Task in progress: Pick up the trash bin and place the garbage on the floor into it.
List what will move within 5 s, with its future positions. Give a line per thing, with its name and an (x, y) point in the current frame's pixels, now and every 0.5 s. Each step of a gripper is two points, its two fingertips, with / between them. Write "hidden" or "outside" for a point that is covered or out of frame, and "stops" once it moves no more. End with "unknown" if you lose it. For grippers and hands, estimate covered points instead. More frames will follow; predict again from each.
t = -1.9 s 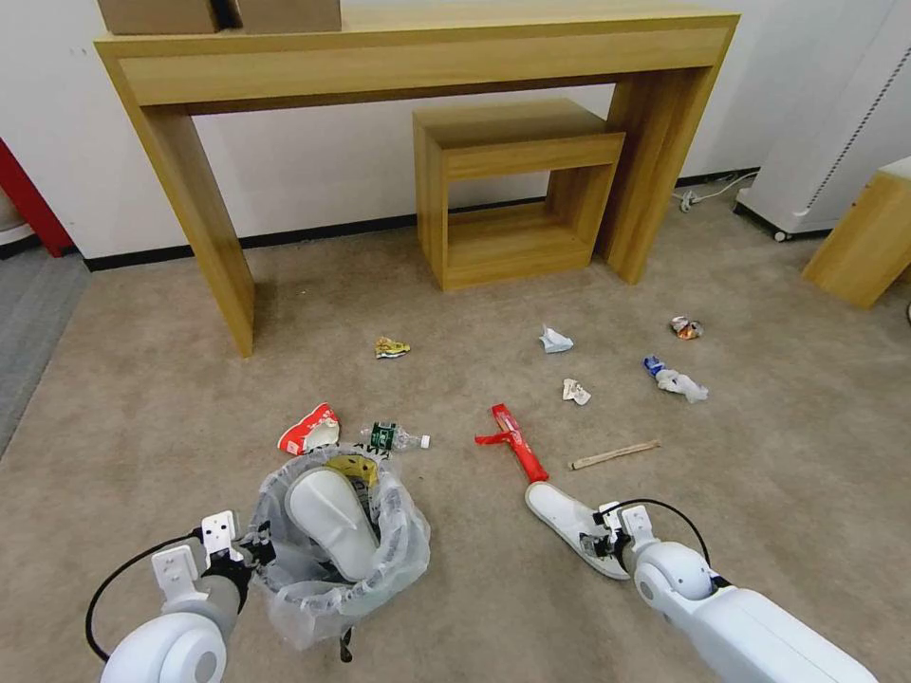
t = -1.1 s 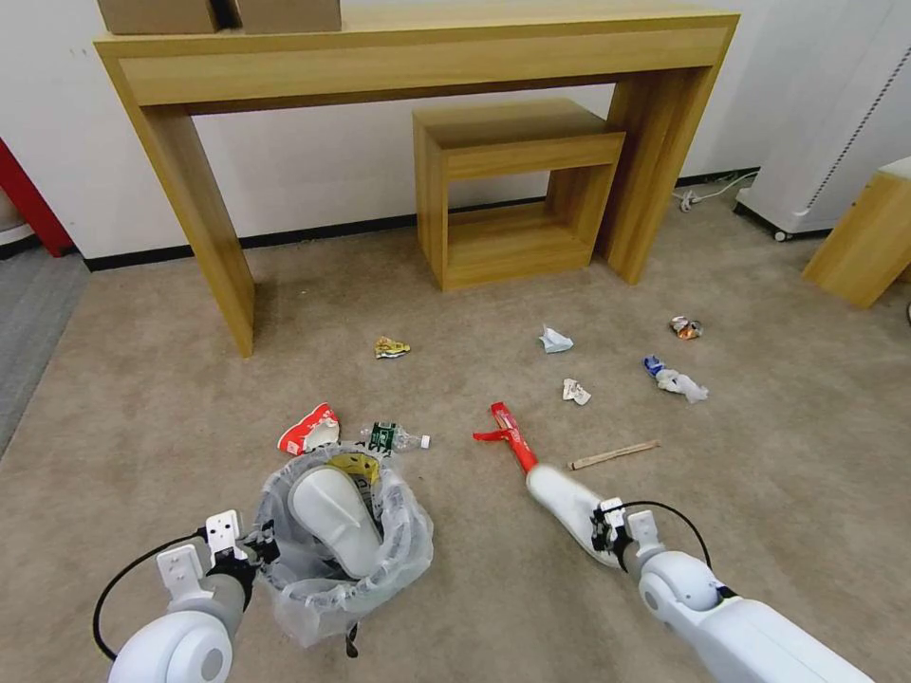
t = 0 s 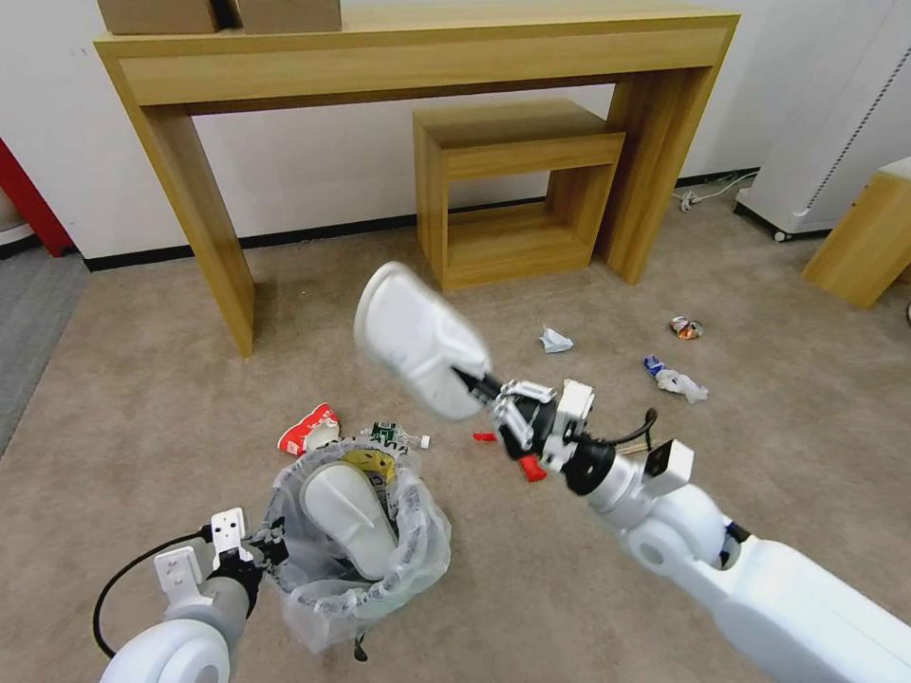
white slipper: (421, 341) (346, 434) (312, 487) (307, 518) (320, 534) (333, 551) (330, 553) (326, 556) (323, 558) stops
robot's left gripper: (281, 522)/(282, 522) (289, 524)/(290, 524) (289, 524)/(289, 523) (285, 527)/(286, 527) (287, 525)/(288, 525) (280, 525)/(280, 524) (279, 529)/(279, 529) (273, 527)/(273, 527) (273, 528)/(274, 527) (270, 526)/(270, 526) (265, 532)/(266, 532)
robot's right gripper: (460, 365)/(460, 366) (395, 439)/(394, 439) (346, 494)/(346, 495) (338, 521)/(338, 521) (355, 501)/(341, 536) (394, 443)/(365, 509) (386, 413)/(353, 479) (515, 318)/(467, 346) (667, 300)/(607, 304) (752, 351)/(683, 345) (744, 373)/(675, 367)

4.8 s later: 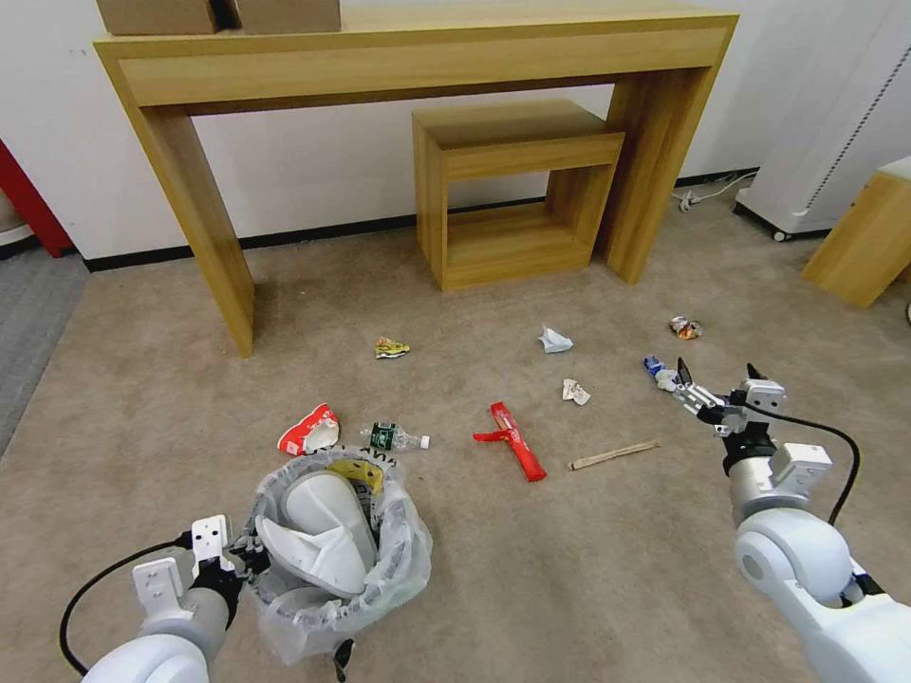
green-label plastic bottle: (394, 438) (394, 438) (402, 437) (414, 435) (435, 433) (468, 433) (504, 437) (520, 439) (523, 442) (527, 456) (532, 481)
crushed red paper cup: (310, 431) (310, 431) (319, 429) (332, 427) (354, 422) (389, 416) (426, 411) (443, 410) (446, 412) (447, 424) (448, 445)
robot's right gripper: (750, 368)/(680, 362) (736, 376)/(668, 371) (734, 375)/(666, 371) (732, 373)/(665, 369) (730, 372)/(663, 369) (727, 371)/(662, 369) (725, 372)/(660, 369) (724, 373)/(658, 371) (722, 375)/(656, 373) (721, 375)/(656, 373) (709, 372)/(646, 371)

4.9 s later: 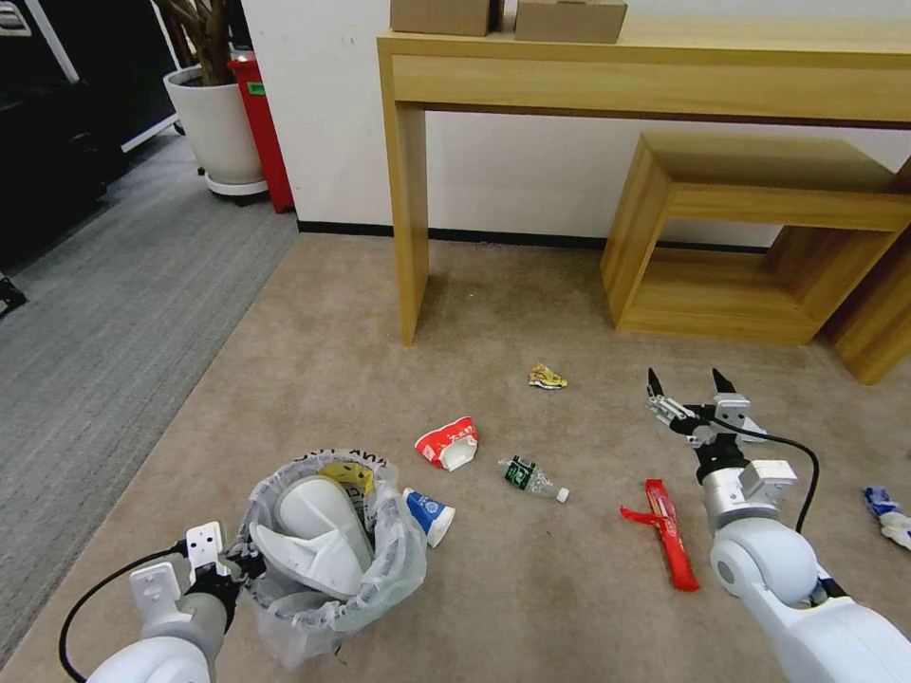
white slipper: (309, 561) (310, 560) (311, 559) (313, 557) (319, 555) stops
green-label plastic bottle: (532, 480) (532, 486) (532, 493) (532, 495) (532, 495) (532, 495) (532, 495) (532, 495) (529, 489) (522, 447) (515, 396)
robot's right gripper: (713, 373)/(649, 371) (703, 373)/(640, 373) (681, 396)/(623, 389) (640, 458)/(588, 439) (637, 467)/(587, 479) (609, 487)/(573, 519) (571, 475)/(541, 507) (570, 486)/(543, 516) (554, 501)/(541, 516) (551, 497)/(542, 506) (535, 418)/(524, 428)

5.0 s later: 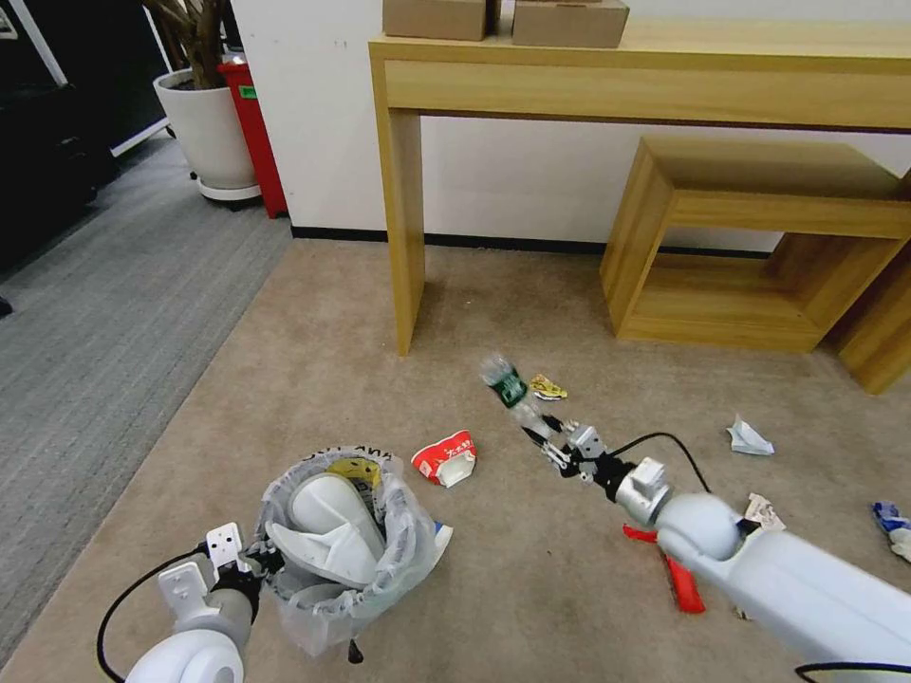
trash bin with plastic liner: (347, 548) (348, 545) (348, 542) (349, 539) (342, 544) (335, 548) (329, 552) (330, 553) (331, 553) (321, 556) (303, 561)
white slipper: (326, 552) (325, 549) (323, 546) (322, 544) (315, 549) (308, 555) (302, 561) (303, 561) (304, 562) (293, 564) (273, 568)
green-label plastic bottle: (515, 396) (439, 420) (363, 444) (286, 468) (305, 503) (323, 538) (342, 573) (342, 574) (343, 575) (333, 578) (317, 582)
robot's left gripper: (273, 534)/(274, 534) (286, 519)/(287, 519) (274, 522)/(275, 521) (265, 523)/(266, 522) (263, 521)/(264, 521) (260, 523)/(260, 523) (251, 537)/(252, 537) (252, 542)/(253, 541) (253, 540)/(254, 540) (256, 538)/(257, 538) (227, 545)/(228, 545)
robot's right gripper: (535, 418)/(524, 428) (444, 399)/(437, 419) (347, 462)/(343, 486) (328, 481)/(325, 503) (341, 476)/(333, 527) (354, 441)/(336, 512) (417, 350)/(382, 401) (493, 306)/(448, 339) (568, 285)/(519, 305) (619, 308)/(567, 319) (632, 311)/(579, 321)

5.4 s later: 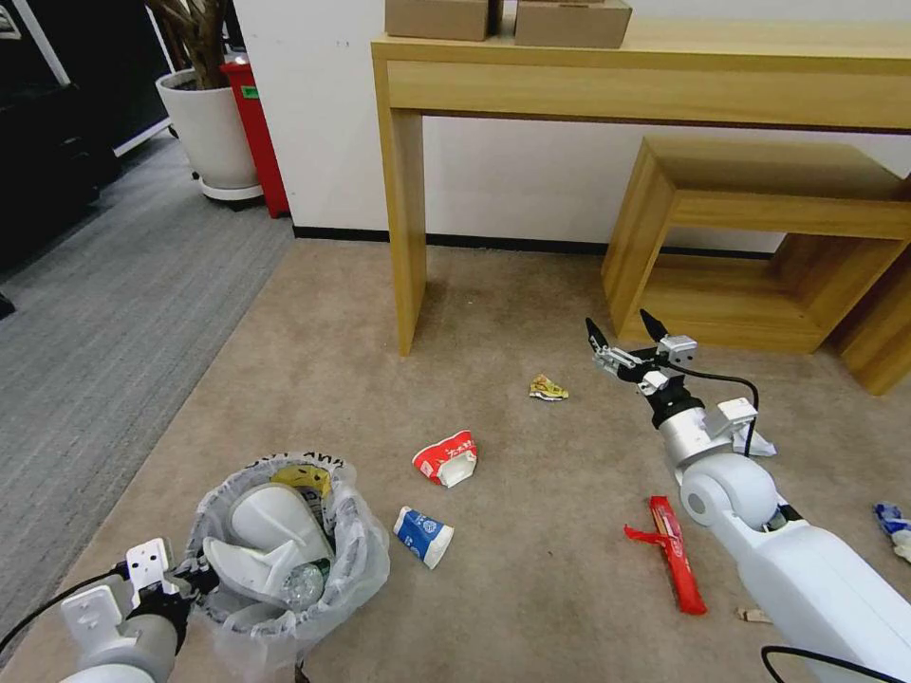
robot's right gripper: (644, 313)/(590, 322) (649, 319)/(593, 327) (659, 333)/(602, 338) (667, 339)/(609, 344) (660, 341)/(603, 348) (654, 341)/(597, 349) (643, 342)/(586, 350) (573, 404)/(524, 391) (503, 461)/(457, 443) (500, 476)/(456, 457) (489, 492)/(446, 475)

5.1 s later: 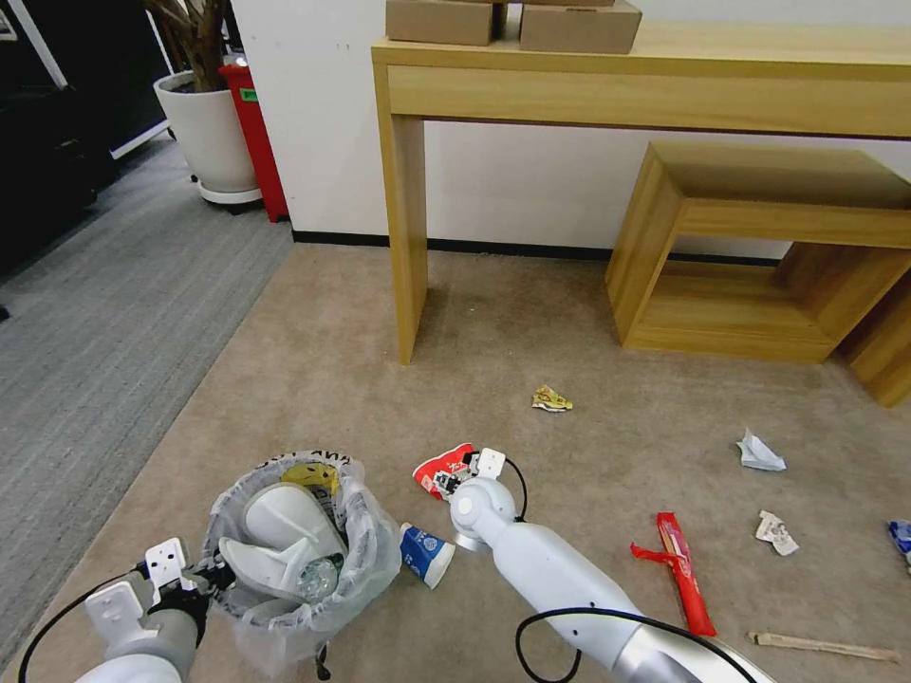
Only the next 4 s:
white slipper: (275, 569) (278, 568) (282, 566) (280, 565) (278, 563) (267, 563) (258, 566) (265, 561) (270, 550)
green-label plastic bottle: (320, 578) (323, 577) (327, 576) (325, 575) (323, 574) (311, 573) (302, 576) (311, 572) (317, 561)
crushed red paper cup: (448, 472) (448, 472) (447, 471) (460, 454) (473, 437) (495, 398) (488, 332) (398, 322) (334, 420)
robot's left gripper: (224, 549)/(225, 549) (229, 548)/(229, 548) (233, 547)/(233, 547) (236, 545)/(237, 545) (233, 544)/(233, 544) (218, 542)/(219, 542) (204, 548)/(205, 548) (215, 542)/(215, 542) (222, 525)/(223, 525)
robot's right gripper: (488, 493)/(445, 476) (485, 489)/(443, 473) (468, 483)/(432, 470) (465, 484)/(449, 479) (477, 475)/(477, 475) (507, 406)/(507, 406) (517, 365)/(517, 365) (414, 331)/(414, 331) (348, 423)/(348, 424)

